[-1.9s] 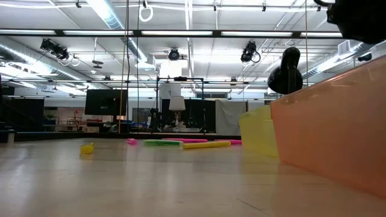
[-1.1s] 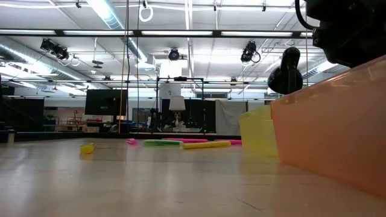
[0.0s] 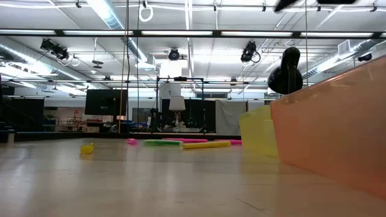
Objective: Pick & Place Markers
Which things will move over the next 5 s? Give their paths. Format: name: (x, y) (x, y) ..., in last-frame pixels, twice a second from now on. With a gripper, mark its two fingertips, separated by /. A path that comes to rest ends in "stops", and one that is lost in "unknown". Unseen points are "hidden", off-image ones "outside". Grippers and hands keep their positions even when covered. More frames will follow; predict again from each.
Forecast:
robot's left gripper: outside outside outside (158, 35)/(174, 23) (137, 59)/(151, 55) (141, 64)/(141, 66) (148, 71)/(134, 73) (137, 103)/(120, 105) (137, 129)/(119, 131) (141, 137)/(122, 138) (137, 143)/(119, 144)
robot's right gripper: outside/(278, 12) outside outside outside outside outside outside outside outside outside outside

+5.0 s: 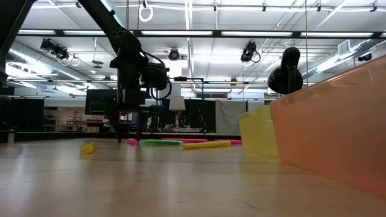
pink marker: (131, 142) (128, 142) (145, 115) (163, 87) (171, 41) hidden hidden hidden hidden hidden hidden
robot's left gripper: (137, 143)/(119, 144) (120, 144)/(118, 144) (124, 126)/(122, 125) (150, 91)/(149, 90) (161, 46)/(161, 45) outside outside outside outside outside outside

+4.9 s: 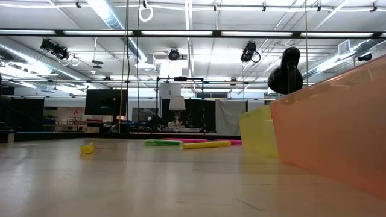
robot's right gripper: outside outside outside outside outside outside outside outside outside (373, 74)/outside (292, 14)/(298, 26)

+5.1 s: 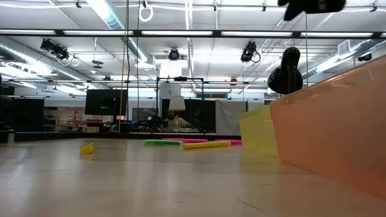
green marker: (163, 143) (163, 143) (163, 143) (163, 143) (163, 143) (163, 143) (163, 143) (163, 142) (162, 132) (159, 86) (154, 46)
robot's left gripper: outside outside (162, 39)/(159, 22) (159, 65)/(157, 56) (161, 104)/(158, 99) (166, 130)/(164, 129) (160, 147)/(158, 148) (160, 148)/(160, 148) (160, 133)/(160, 133) (158, 87)/(157, 86) (146, 54)/(143, 53)
robot's right gripper: (285, 8)/(290, 20) outside/(271, 1) outside outside outside outside outside outside outside outside outside

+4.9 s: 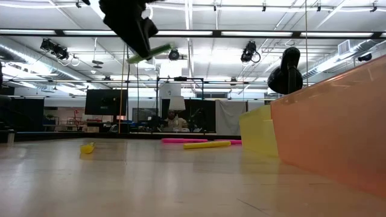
green marker: (151, 53) (167, 16) hidden hidden hidden hidden hidden hidden hidden (297, 3) (333, 17)
robot's left gripper: (148, 57)/(146, 56) (164, 22)/(161, 22) outside outside outside outside outside outside outside outside (170, 0)/(162, 2)
robot's right gripper: outside outside outside outside outside outside outside outside outside outside (331, 2)/(333, 3)

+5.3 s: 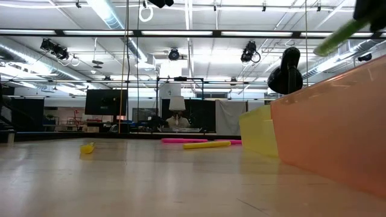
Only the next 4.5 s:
robot's left gripper: (171, 3)/(162, 4) (171, 4)/(162, 4) (170, 4)/(160, 2) (169, 4)/(160, 2) (170, 5)/(161, 4) (170, 5)/(161, 4) (170, 5)/(161, 3) (169, 6)/(164, 1) outside outside
robot's right gripper: (362, 23)/(364, 24) outside outside outside outside outside (380, 65)/outside outside/(332, 13) outside outside

